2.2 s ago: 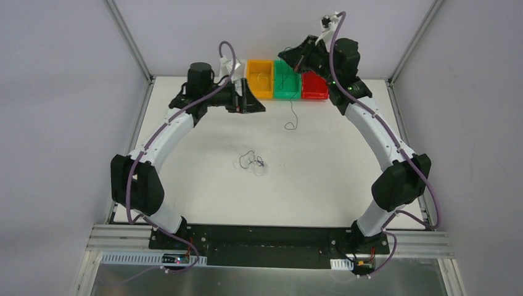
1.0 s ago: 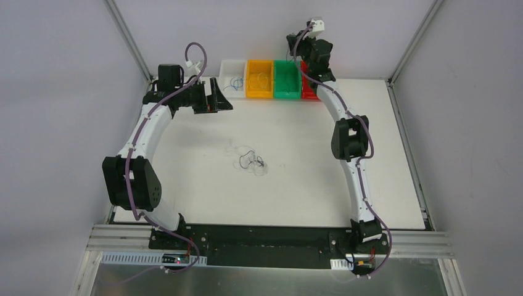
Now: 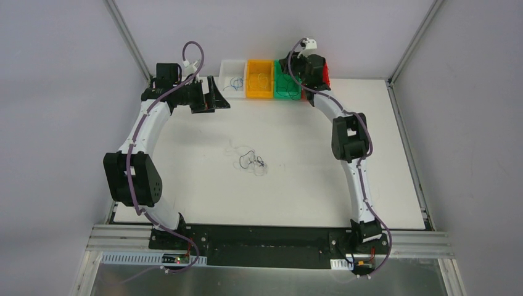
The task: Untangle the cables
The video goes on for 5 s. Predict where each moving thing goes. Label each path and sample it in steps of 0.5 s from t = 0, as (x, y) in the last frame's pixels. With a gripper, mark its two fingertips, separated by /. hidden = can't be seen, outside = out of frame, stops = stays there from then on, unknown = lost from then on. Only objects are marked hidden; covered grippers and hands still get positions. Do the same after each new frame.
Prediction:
robot's left gripper: (214, 108)/(229, 105) (213, 112)/(229, 109) (221, 101)/(238, 103) (275, 85)/(286, 100) (284, 80)/(291, 92) (288, 90)/(295, 105) (292, 90)/(293, 93) (291, 83)/(291, 84) (284, 82)/(285, 82) (284, 79)/(288, 86) (285, 74)/(294, 90)
robot's right gripper: (280, 61)/(289, 60) (299, 66)/(309, 61) (302, 91)/(310, 90) (337, 108)/(344, 111) (337, 108)/(344, 112) (338, 109)/(344, 113) (337, 109)/(343, 113) (336, 111)/(342, 116) (335, 114)/(341, 119) stops

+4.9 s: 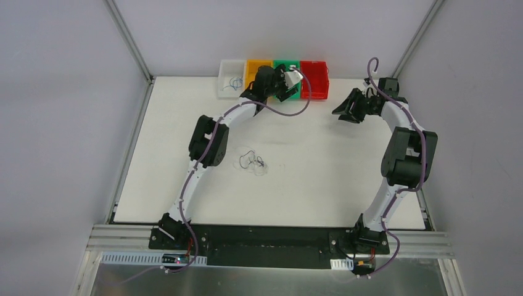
black cable: (252, 160) (252, 160) (252, 160) (252, 160) (270, 148) (311, 154) (315, 157) (297, 100) (290, 78) (287, 79) (285, 81)
thin white cable: (246, 158) (246, 158) (246, 158) (246, 158) (245, 144) (219, 120) (210, 107) (242, 135) stops
thin white cable: (257, 166) (257, 166) (257, 166) (257, 166) (258, 155) (221, 131) (211, 125) (245, 145) stops
robot's left gripper: (284, 75)/(292, 89) (265, 98)/(277, 109) (219, 144)/(232, 140) (228, 153)/(237, 147) (224, 137)/(225, 137) (213, 86)/(213, 86) (205, 67)/(206, 67) (229, 106)/(230, 106) (234, 108)/(235, 108) (235, 109)/(235, 109) (231, 102)/(232, 102)
robot's right gripper: (333, 112)/(338, 117) (318, 115)/(324, 119) (266, 152)/(274, 152) (255, 163)/(263, 162) (276, 155)/(277, 155) (317, 160)/(317, 160) (326, 161)/(326, 161) (315, 108)/(315, 108) (303, 70)/(303, 70) (293, 72)/(294, 72) (278, 90)/(289, 88)

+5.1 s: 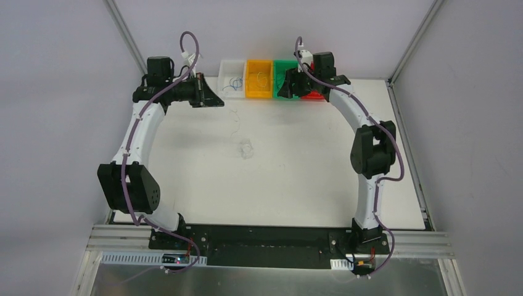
thin white cable: (240, 136) (226, 142) (224, 143) (223, 143) (222, 143) (220, 144) (232, 145) (242, 143) (232, 150) (191, 144) (204, 134)
thin white cable: (246, 149) (235, 149) (233, 149) (230, 148) (227, 147) (224, 148) (247, 148) (295, 146) (321, 151) (366, 154) (354, 151)
robot's left gripper: (224, 101)/(224, 101) (212, 120)/(213, 120) (211, 122)/(211, 122) (210, 123)/(211, 123) (210, 125)/(211, 125) (210, 126)/(210, 126) (208, 126)/(208, 126) (187, 132)/(187, 132) (172, 145)/(173, 145) (150, 153)/(150, 153) (190, 106)/(191, 106)
robot's right gripper: (277, 95)/(288, 92) (255, 140)/(262, 140) (244, 145)/(253, 145) (239, 140)/(248, 139) (235, 141)/(242, 139) (230, 144)/(235, 142) (255, 144)/(255, 144) (328, 141)/(328, 141) (357, 153)/(357, 153) (396, 149)/(396, 149) (360, 131)/(360, 131)

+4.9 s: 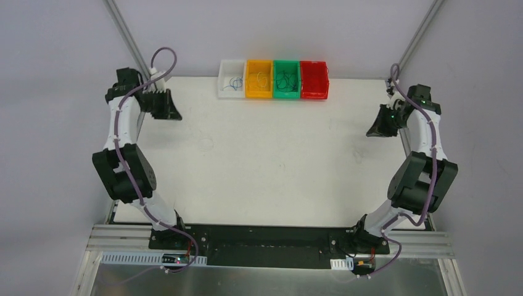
thin white cable: (201, 139) (223, 98) (252, 71) (259, 74) (260, 70) (260, 70) (259, 77) (260, 73) (265, 65) (261, 77) (260, 80)
thin white cable: (359, 151) (320, 149) (313, 152) (323, 151) stops
robot's left gripper: (181, 117)/(181, 117) (221, 72)/(221, 72) (243, 44)/(243, 44) (252, 54)/(252, 54) (262, 47)/(263, 47) (258, 30)/(259, 29) (260, 53)/(261, 53) (259, 42)/(260, 42) (260, 36)/(261, 36) (259, 79)/(260, 79) (252, 83)/(264, 84)
robot's right gripper: (367, 134)/(367, 134) (340, 125)/(340, 125) (338, 130)/(338, 130) stops

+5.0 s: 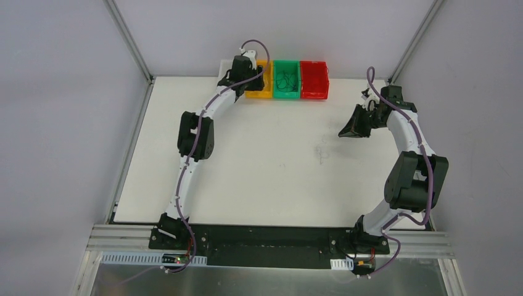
thin white cable: (322, 152) (300, 101) (280, 74) (265, 70) (268, 66) (262, 73) (259, 78) stops
robot's left gripper: (253, 83)/(264, 84) (219, 61)/(239, 59) (201, 105)/(221, 99) (198, 111)/(218, 105) (197, 115)/(217, 108) (194, 117)/(213, 109) (190, 119)/(210, 111) (188, 120)/(209, 113) (187, 121)/(209, 115) (188, 113)/(210, 110) (194, 125)/(216, 122)
robot's right gripper: (339, 134)/(339, 134) (322, 88)/(322, 88) (286, 53)/(286, 53) (279, 47)/(279, 47) (272, 41)/(272, 41) (269, 51)/(269, 51) (266, 73)/(266, 73) (260, 79)/(263, 77) (260, 87)/(275, 76) (281, 82)/(299, 75) (344, 123)/(362, 131)

